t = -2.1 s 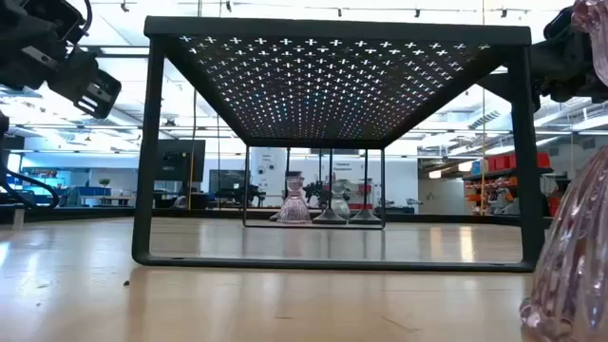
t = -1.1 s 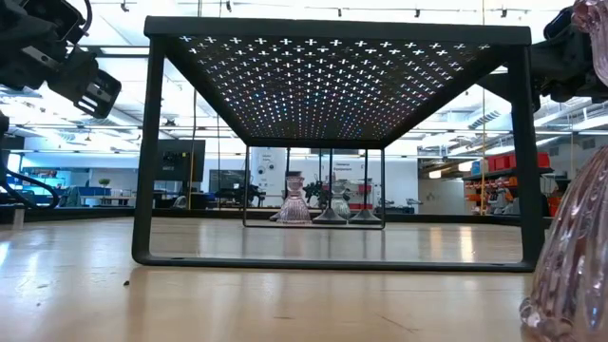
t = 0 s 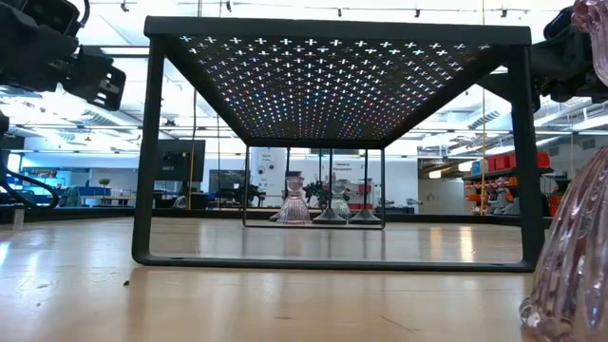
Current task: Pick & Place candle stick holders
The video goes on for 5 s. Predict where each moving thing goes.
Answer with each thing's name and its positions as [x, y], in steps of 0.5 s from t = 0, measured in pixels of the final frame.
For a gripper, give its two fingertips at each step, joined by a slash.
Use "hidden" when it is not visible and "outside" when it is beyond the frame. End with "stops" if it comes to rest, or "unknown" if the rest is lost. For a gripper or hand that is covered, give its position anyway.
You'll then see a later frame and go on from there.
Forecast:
left gripper: [113, 60]/[114, 68] [118, 62]/[119, 70] [131, 69]/[132, 72] [136, 67]/[139, 75] [141, 65]/[145, 77] [146, 63]/[152, 80] stops
right gripper: [476, 81]/[479, 84] [476, 79]/[479, 83] [479, 73]/[481, 78] [462, 64]/[466, 66] [445, 54]/[452, 54] [427, 45]/[437, 42] [407, 73]/[420, 70] [386, 102]/[404, 99] [373, 123]/[391, 122] [365, 140]/[380, 141] [359, 150]/[371, 154]

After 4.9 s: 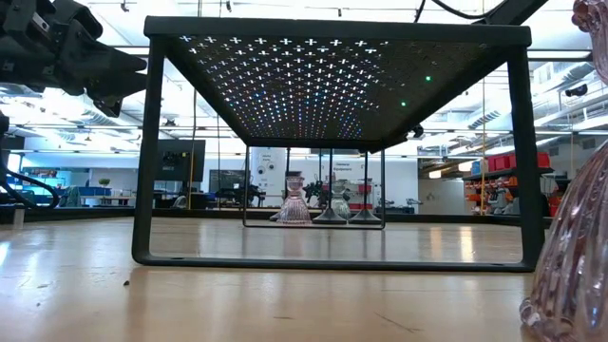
black metal candlestick holder: [366, 182] [362, 183] [356, 183] [360, 183] [364, 182] [364, 182] [364, 182] [365, 181] [373, 181] [375, 148] [372, 99]
right gripper: [360, 151]/[372, 154] [356, 147]/[366, 155] [359, 146]/[367, 157] [360, 147]/[368, 157] [360, 146]/[369, 156] [358, 142]/[368, 148] [358, 141]/[367, 144] [359, 141]/[364, 143] [360, 140]/[365, 142] [368, 108]/[373, 109] [375, 52]/[382, 52]

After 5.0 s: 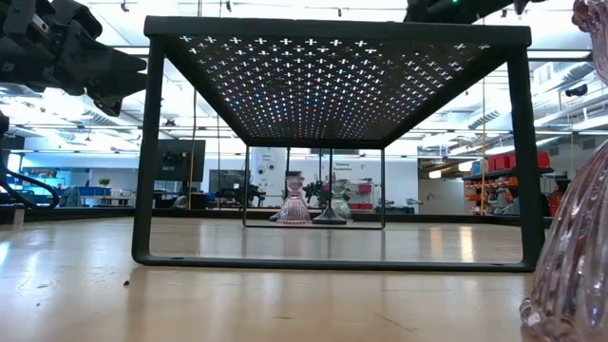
black metal candlestick holder: [372, 99] [377, 76] [390, 60] [408, 46] [413, 38] [408, 35] [409, 35] [416, 37] [422, 34] [418, 31] [416, 25]
right gripper: [375, 52]/[382, 52] [383, 13]/[389, 13] outside outside outside outside outside outside outside outside outside

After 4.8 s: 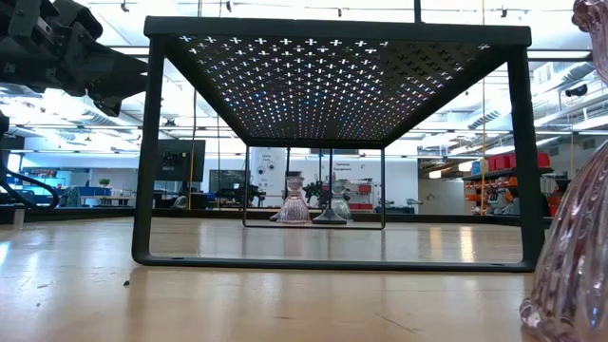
black metal candlestick holder: [418, 28] [413, 21] [410, 28] [407, 35] stops

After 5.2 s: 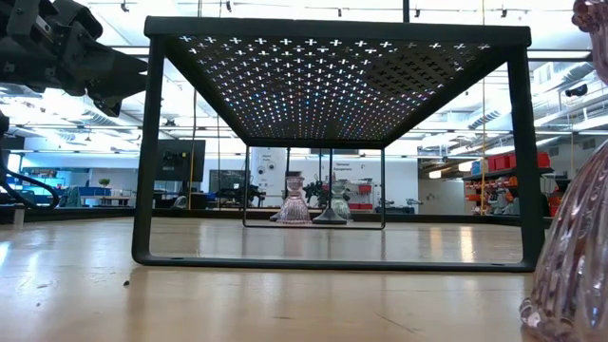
pink glass candlestick holder: [591, 190] [591, 190] [591, 190] [591, 190] [595, 188] [600, 155] [599, 109] hidden hidden [517, 4] [483, 4]
left gripper: [150, 66]/[156, 82] [150, 66]/[156, 82] [150, 66]/[156, 82] [150, 66]/[156, 82] [150, 66]/[156, 82] [150, 65]/[156, 82] [150, 65]/[156, 82] [150, 60]/[156, 78] [151, 48]/[157, 68] [152, 37]/[158, 59] [159, 30]/[165, 53]
right gripper: outside outside outside [553, 122]/[606, 119] [541, 122]/[606, 113] [570, 79]/[606, 69] [570, 14]/[606, 10] outside outside outside outside

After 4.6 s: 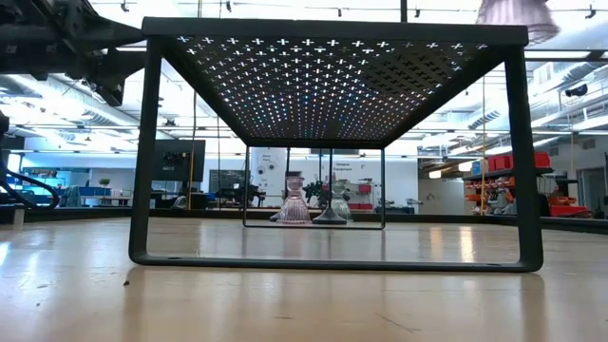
pink glass candlestick holder: [517, 4] [474, 4] [431, 4] [399, 5] [386, 5] stops
left gripper: [152, 34]/[159, 57] [161, 29]/[166, 52] [169, 24]/[174, 47] [208, 17]/[210, 39] [268, 19]/[264, 40] [325, 18]/[313, 39] [356, 10]/[341, 32] [381, 4]/[365, 26] [389, 2]/[371, 23] [400, 1]/[380, 19] [406, 3]/[385, 20]

